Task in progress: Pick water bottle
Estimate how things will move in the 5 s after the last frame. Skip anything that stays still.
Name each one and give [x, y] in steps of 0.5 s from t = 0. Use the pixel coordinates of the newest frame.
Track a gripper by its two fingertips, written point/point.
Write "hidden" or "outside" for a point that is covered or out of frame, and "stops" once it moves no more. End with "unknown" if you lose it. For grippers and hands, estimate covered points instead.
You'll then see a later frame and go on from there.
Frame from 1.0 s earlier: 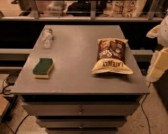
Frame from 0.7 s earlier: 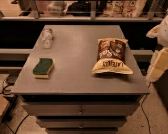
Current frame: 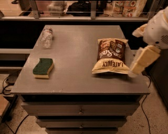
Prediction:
robot gripper: [131, 75]/[133, 34] [117, 71]/[122, 31] [103, 66]/[111, 29] [89, 60]/[101, 25] [76, 52]/[93, 21] [65, 50]/[82, 22] [54, 48]/[71, 24] [46, 47]/[63, 25] [45, 47]/[62, 25] [39, 46]/[57, 27] [36, 46]/[55, 28]

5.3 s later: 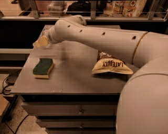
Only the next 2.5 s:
clear plastic water bottle: [47, 38] [47, 38] [46, 37] [46, 36] [45, 29] [44, 23]
robot gripper: [34, 45]/[53, 29] [33, 46]/[53, 30] [35, 45]/[52, 33] [38, 43]/[50, 35] [41, 36]/[49, 28] [42, 29]/[49, 21]

